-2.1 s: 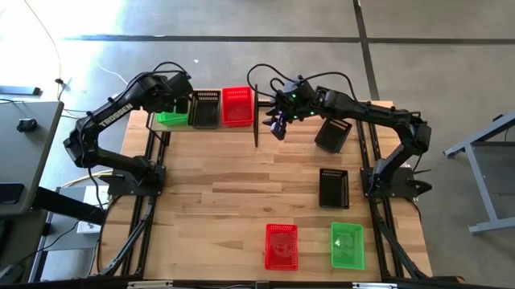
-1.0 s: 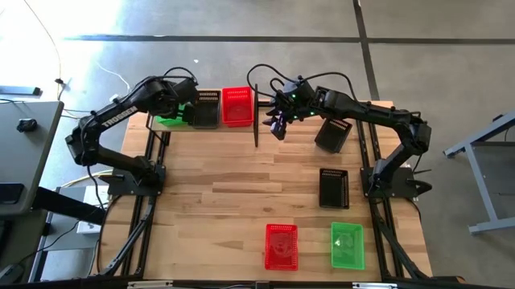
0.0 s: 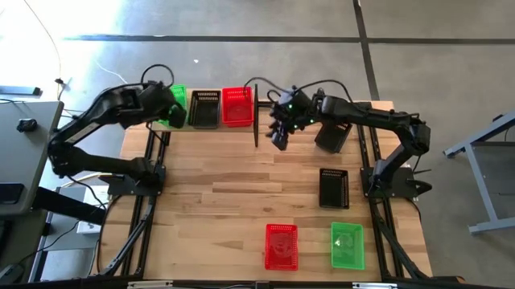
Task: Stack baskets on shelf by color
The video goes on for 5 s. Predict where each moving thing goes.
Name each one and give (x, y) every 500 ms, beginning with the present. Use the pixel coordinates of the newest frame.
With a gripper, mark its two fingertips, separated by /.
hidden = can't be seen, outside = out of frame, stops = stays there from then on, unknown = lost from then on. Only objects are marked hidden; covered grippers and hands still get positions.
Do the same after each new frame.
black plastic basket: (334, 189) (334, 189) (334, 189) (334, 189) (334, 189) (333, 189) (331, 189) (305, 173) (272, 149) (245, 122) (224, 79)
robot's left gripper: (167, 107)/(167, 107) (185, 129)/(185, 129) (188, 146)/(188, 146) (188, 151)/(188, 151) (189, 151)/(189, 151) (189, 151)/(189, 151) (189, 151)/(189, 151) (189, 151)/(189, 151) (183, 150)/(183, 150) (176, 148)/(176, 148) (178, 137)/(179, 137)
robot's right gripper: (266, 135)/(268, 129) (279, 165)/(282, 158) (299, 202)/(301, 194) (325, 212)/(325, 202) (337, 214)/(337, 206) (337, 211)/(338, 204) (334, 210)/(334, 209) (308, 196)/(308, 195) (275, 169)/(275, 168) (249, 147)/(249, 147) (230, 107)/(230, 107)

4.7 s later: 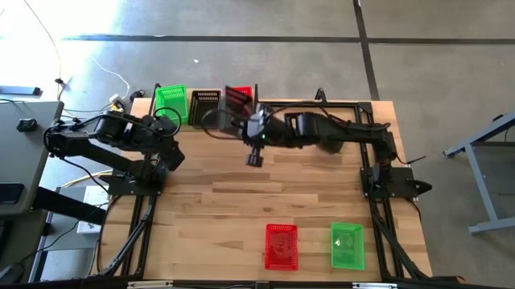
black plastic basket: (235, 112) (219, 65) (216, 61) (224, 101) (229, 136) (226, 151) (225, 157) (227, 161) (227, 162) (226, 163) (223, 160)
robot's left gripper: (177, 143)/(177, 143) (180, 135)/(180, 135) (183, 140)/(183, 140) (183, 137)/(186, 140) (191, 143)/(196, 146) (197, 148)/(202, 149) (205, 153)/(211, 155) (207, 158)/(213, 159) stops
robot's right gripper: (243, 134)/(243, 134) (223, 89)/(223, 89) (223, 90)/(223, 90) (236, 128)/(236, 128) (242, 158)/(242, 158) (240, 169)/(240, 169) (238, 173)/(238, 173) (239, 175)/(239, 175) (239, 175)/(239, 175) (238, 177)/(238, 177) (237, 179)/(236, 173)

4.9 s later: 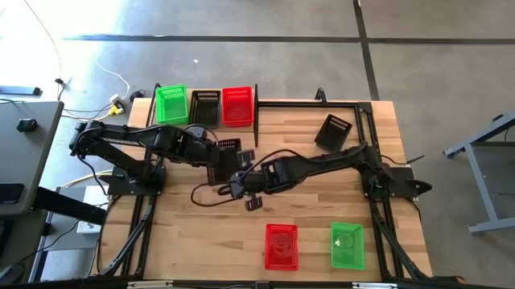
black plastic basket: (224, 162) (216, 145) (207, 129) (202, 110) (203, 103) (206, 105) stops
robot's left gripper: (210, 159)/(210, 159) (207, 151)/(207, 151) (191, 120)/(191, 120) (189, 101)/(189, 101) (188, 96)/(189, 96) (193, 98)/(193, 98) (192, 98)/(194, 97) (190, 92)/(195, 92) (203, 98)/(206, 100) (202, 119)/(204, 123) (204, 125)/(206, 129)
robot's right gripper: (237, 179)/(236, 175) (243, 176)/(244, 163) (244, 176)/(247, 164) (245, 172)/(247, 159) (256, 141)/(257, 128) (261, 129)/(262, 117) (262, 127)/(263, 115) (263, 128)/(264, 116) (265, 165)/(267, 154) (271, 220)/(272, 207) (280, 262)/(278, 249)

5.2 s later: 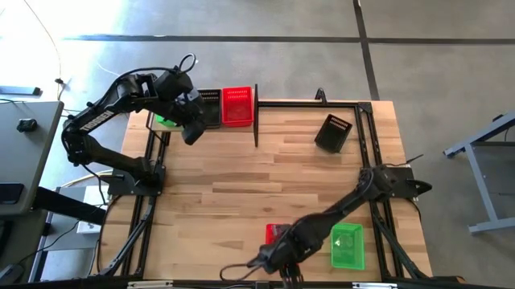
red plastic basket: (282, 247) (280, 244) (279, 241) (278, 238) (268, 219) (259, 200) (248, 165) (241, 115) (239, 86) (238, 92) (238, 96)
robot's left gripper: (204, 125)/(206, 129) (198, 135)/(200, 139) (198, 138)/(200, 142) (198, 138)/(200, 142) (196, 135)/(197, 140) (193, 127)/(196, 131) (191, 120)/(194, 124) stops
robot's right gripper: (283, 270)/(280, 257) (284, 275)/(282, 263) (284, 271)/(283, 260) (283, 259)/(283, 258) (276, 245)/(276, 245) (265, 220)/(265, 220) (256, 186)/(256, 186) (248, 134)/(248, 134) (246, 96)/(246, 96) (246, 109)/(246, 109) (246, 116)/(246, 116)

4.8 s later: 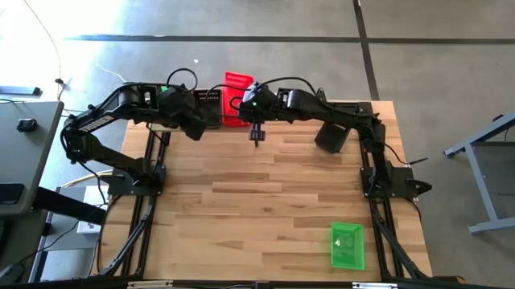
red plastic basket: (238, 95) (239, 98) (238, 100) (237, 102) (237, 104) stops
robot's right gripper: (245, 113)/(245, 113) (245, 117)/(245, 117) (246, 116)/(247, 113) (245, 115)/(245, 109) (255, 99)/(257, 95) (258, 114)/(260, 110) (254, 117)/(256, 113) (272, 127)/(275, 123) (290, 132)/(292, 127) (309, 130)/(312, 127) (330, 129)/(335, 129)

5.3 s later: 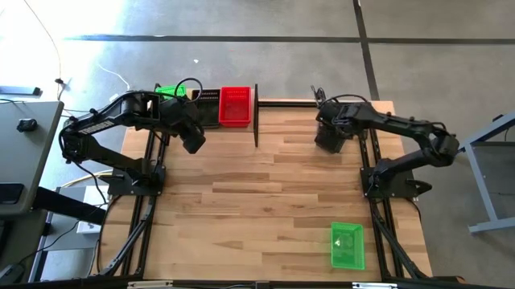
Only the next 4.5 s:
black plastic basket: (333, 134) (333, 134) (332, 133) (326, 133) (310, 142) (293, 153) (275, 163) (261, 171) (253, 175) (248, 173)
robot's left gripper: (193, 128)/(196, 132) (193, 128)/(196, 132) (193, 128)/(196, 132) (193, 128)/(196, 132) (198, 134)/(201, 138) (213, 149)/(215, 154) (229, 176)/(229, 182) (239, 196)/(239, 202) (244, 199)/(244, 205) (245, 198)/(245, 204)
robot's right gripper: (335, 134)/(340, 134) (342, 136)/(346, 137) (341, 139)/(345, 141) (337, 138)/(337, 138) (326, 133)/(326, 133) (308, 147)/(308, 147) (288, 162)/(288, 162) (271, 170)/(271, 170) (263, 173)/(263, 173) (259, 172)/(259, 172)

